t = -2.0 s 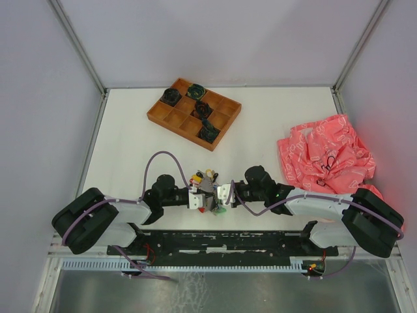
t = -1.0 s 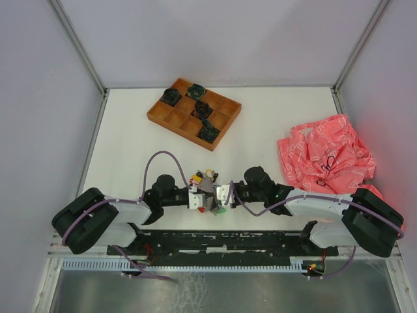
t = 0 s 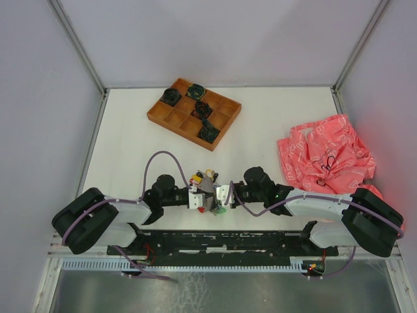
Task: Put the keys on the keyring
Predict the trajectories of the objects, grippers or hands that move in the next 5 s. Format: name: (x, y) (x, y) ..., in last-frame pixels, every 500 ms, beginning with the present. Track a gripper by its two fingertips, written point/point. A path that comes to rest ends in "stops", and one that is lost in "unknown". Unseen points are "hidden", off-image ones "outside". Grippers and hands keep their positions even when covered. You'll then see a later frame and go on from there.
robot's left gripper: (214, 195)/(214, 195) (214, 194)/(214, 194) (214, 194)/(214, 194) (215, 192)/(215, 192) (214, 188)/(214, 188) (213, 185)/(214, 187) (215, 183)/(217, 189) (219, 189)/(220, 195) (221, 194)/(221, 194) stops

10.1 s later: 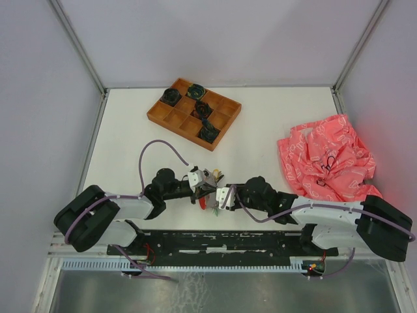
robot's right gripper: (223, 197)/(224, 188) (221, 195)/(221, 187) (220, 194)/(220, 194) (221, 193)/(221, 193) (219, 194)/(219, 194) (216, 194)/(216, 194) (223, 188)/(223, 188) (224, 190)/(224, 190) (225, 193)/(225, 193) stops

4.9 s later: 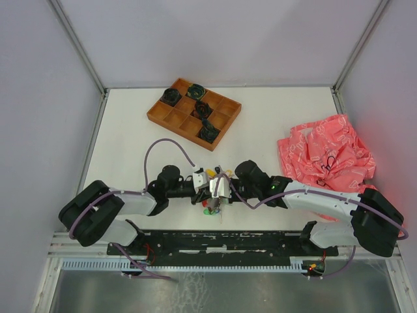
robot's right gripper: (225, 194)/(225, 194) (226, 194)/(226, 194) (225, 194)/(225, 194) (226, 195)/(226, 195) (227, 194)/(227, 194) (224, 193)/(224, 193) (224, 193)/(225, 191) (229, 197)/(232, 187) (222, 198)/(225, 187) (221, 201)/(222, 193) (224, 197)/(224, 197)

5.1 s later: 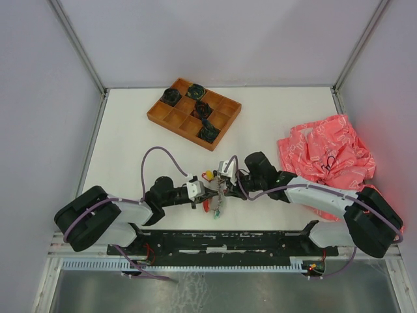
robot's left gripper: (218, 193)/(218, 193) (218, 191)/(219, 196) (216, 188)/(219, 195) (219, 188)/(221, 190) (219, 186)/(220, 187) (218, 183)/(220, 185) (217, 181)/(220, 184) (220, 187)/(222, 192) (219, 183)/(221, 187) stops

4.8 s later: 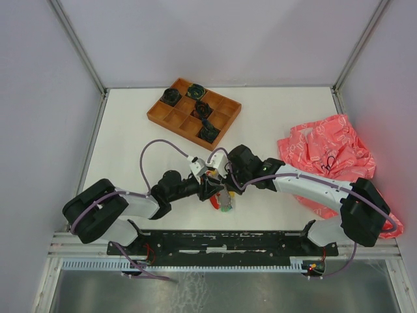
robot's left gripper: (221, 183)/(224, 187) (219, 186)/(222, 190) (218, 185)/(221, 188) (218, 184)/(220, 185) (218, 184)/(220, 187) (222, 188)/(222, 188) (224, 193)/(224, 193) (222, 190)/(222, 190) (221, 173)/(222, 174) (182, 153)/(201, 158) (146, 157)/(165, 157)
robot's right gripper: (227, 189)/(227, 189) (223, 187)/(223, 187) (222, 186)/(222, 186) (221, 186)/(221, 186) (221, 188)/(221, 188) (223, 190)/(223, 190) (229, 190)/(229, 190) (231, 190)/(234, 186) (247, 175)/(266, 161) (273, 166)/(298, 163) (291, 167)/(315, 168)

